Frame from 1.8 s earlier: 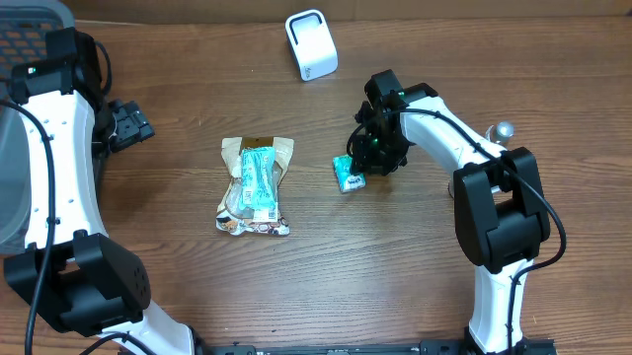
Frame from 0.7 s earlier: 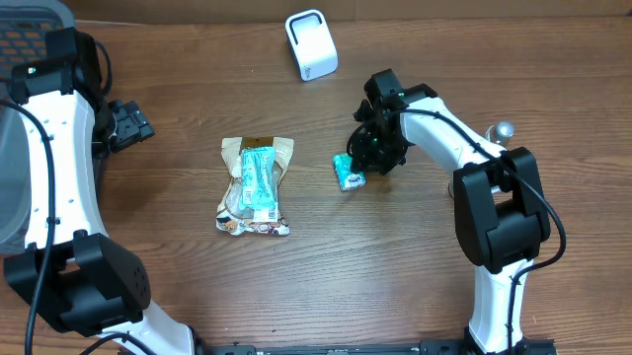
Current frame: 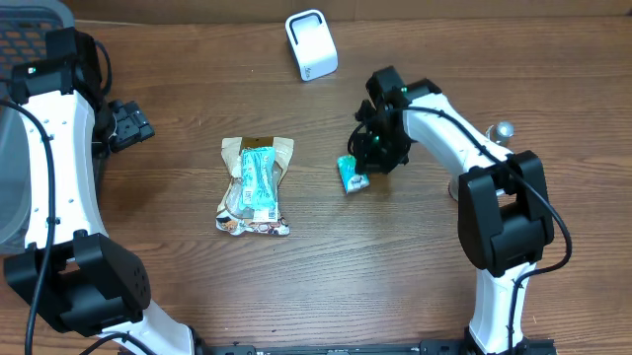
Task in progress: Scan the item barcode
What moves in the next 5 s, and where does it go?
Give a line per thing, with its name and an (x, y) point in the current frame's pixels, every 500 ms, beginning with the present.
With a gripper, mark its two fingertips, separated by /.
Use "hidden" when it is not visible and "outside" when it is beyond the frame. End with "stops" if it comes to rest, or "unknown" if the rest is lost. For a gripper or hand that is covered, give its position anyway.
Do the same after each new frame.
small teal tissue pack: (353, 174) (324, 177) (345, 156) (344, 155) (344, 155) (344, 158) hidden hidden hidden hidden hidden
robot's right gripper: (362, 171)/(362, 171) (335, 174)/(335, 174) (354, 155)/(354, 155) (353, 154)/(353, 154) (351, 148)/(351, 148) (354, 161)/(354, 161) (352, 113)/(352, 113) outside outside (317, 9)/(317, 9) (324, 24)/(324, 24)

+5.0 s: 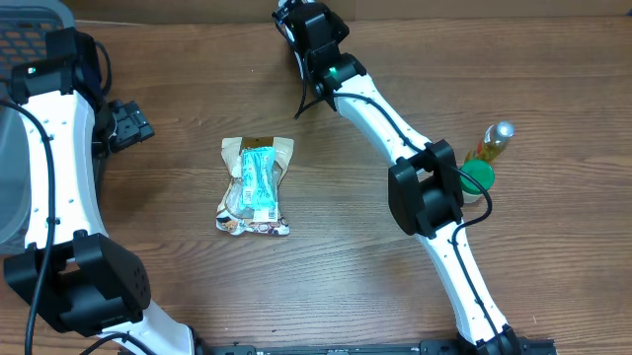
small teal tissue pack: hidden hidden hidden hidden (414, 125) (419, 152) (423, 158) (425, 161) (433, 164) stops
robot's right gripper: (324, 24)/(324, 24) (324, 28)/(324, 28) (327, 25)/(327, 25) (394, 47)/(394, 47) (423, 134)/(425, 134) (427, 146)/(429, 146) (422, 146)/(436, 146) (407, 146)/(409, 146) (422, 157)/(422, 157) (379, 143)/(386, 143) (284, 164)/(316, 158)

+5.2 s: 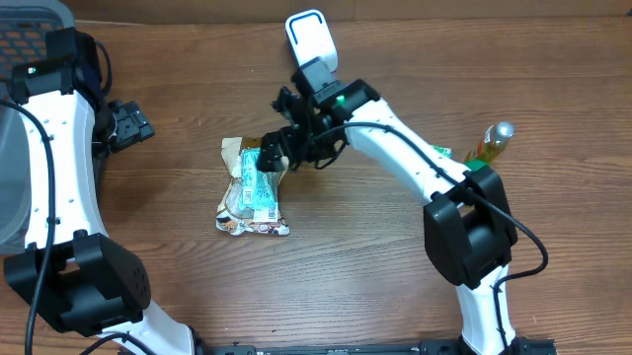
long teal wipes packet: (258, 178) (258, 178) (258, 178) (258, 178) (258, 178) (265, 178) (294, 169) (292, 185) (295, 196) (316, 184) (324, 179)
robot's right gripper: (264, 168)/(299, 157) (263, 159)/(302, 149) (258, 162)/(295, 153) (257, 163)/(283, 156) (261, 167)/(281, 161) (272, 169)/(272, 169) (335, 151)/(335, 151) (327, 183)/(327, 183) (304, 185)/(304, 185) (337, 172)/(337, 172) (330, 167)/(351, 170)

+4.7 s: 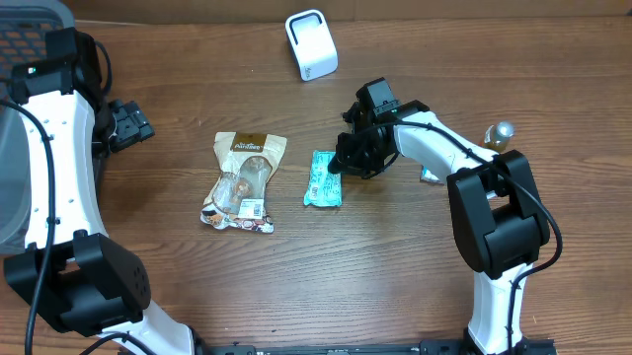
robot's right gripper: (335, 170)/(339, 170) (334, 159)/(361, 162) (329, 163)/(329, 163) (316, 186)/(316, 186) (314, 194)/(314, 194) (321, 198)/(321, 198) (323, 200)/(323, 200) (320, 190)/(320, 190) (331, 192)/(332, 192) (330, 196)/(335, 196) (328, 150)/(357, 147)

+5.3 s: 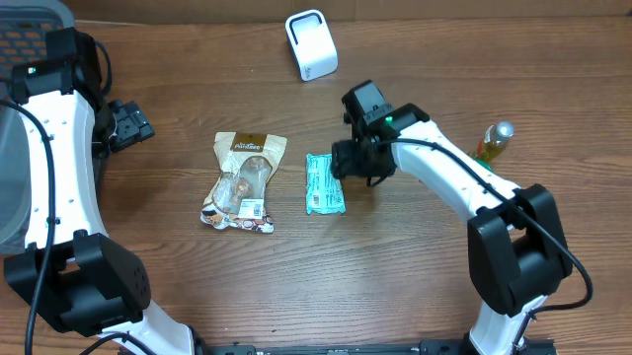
long teal wipes packet: (325, 183) (324, 185) (323, 186) (322, 187) (322, 187) (322, 187) (322, 187) (323, 185) (319, 144) (313, 73) (306, 3)
robot's right gripper: (337, 175)/(366, 172) (318, 198)/(348, 196) (288, 216)/(319, 210) (320, 173)/(360, 174) (334, 170)/(374, 174) (337, 181)/(365, 185) (335, 182)/(352, 185) (344, 182)/(344, 183) (337, 138)/(337, 138) (337, 16)/(337, 16) outside

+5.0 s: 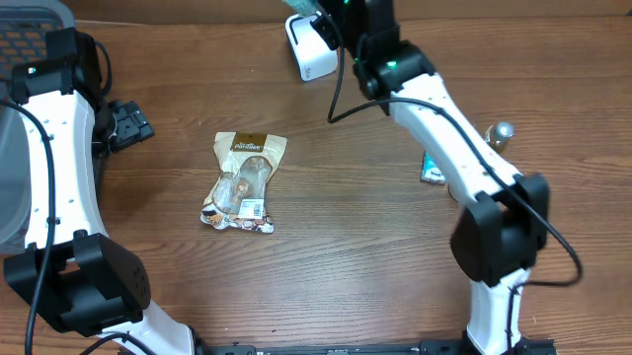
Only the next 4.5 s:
long teal wipes packet: (306, 3) (307, 10) (308, 16) (310, 22) (311, 27) (308, 39) (304, 52) (327, 97) (369, 163) (374, 172)
robot's right gripper: outside outside (319, 19)/(319, 19) (321, 32)/(321, 32) (314, 40)/(314, 40) (311, 56)/(311, 56) (312, 52)/(312, 52) (354, 122)/(354, 122) (378, 148)/(401, 140) (347, 144)/(383, 140)

